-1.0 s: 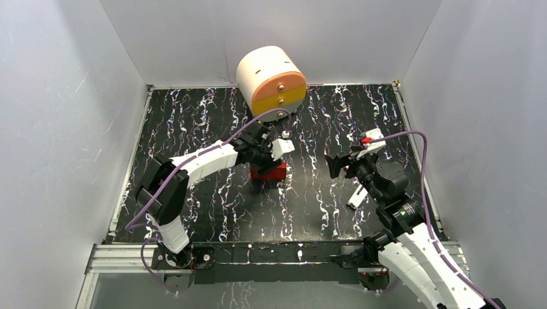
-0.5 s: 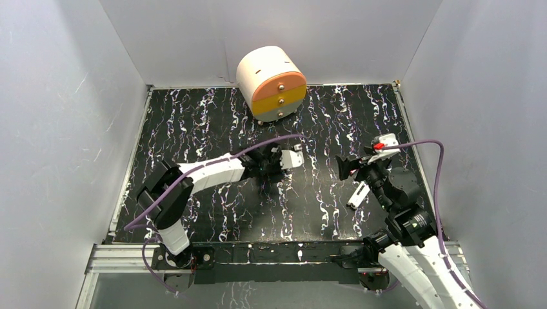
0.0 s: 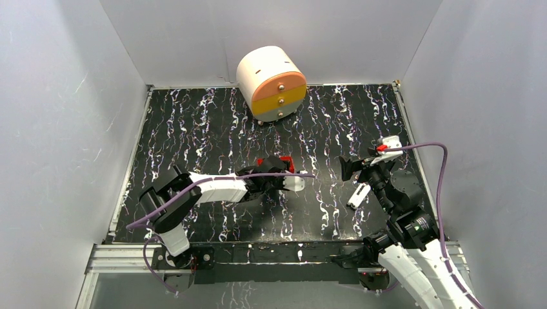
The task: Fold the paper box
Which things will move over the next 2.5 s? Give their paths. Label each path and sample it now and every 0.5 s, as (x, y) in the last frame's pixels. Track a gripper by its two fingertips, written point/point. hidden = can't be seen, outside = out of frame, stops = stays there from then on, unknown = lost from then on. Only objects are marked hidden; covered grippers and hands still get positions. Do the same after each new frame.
robot's left gripper: (275, 161)/(276, 173) (275, 156)/(278, 178) (244, 136)/(262, 149) (204, 133)/(226, 133) (163, 145)/(189, 142) (160, 148)/(186, 143)
robot's right gripper: (340, 155)/(368, 149) (342, 155)/(369, 149) (345, 155)/(373, 151) (349, 156)/(378, 154) (357, 154)/(387, 154) (362, 153)/(392, 154)

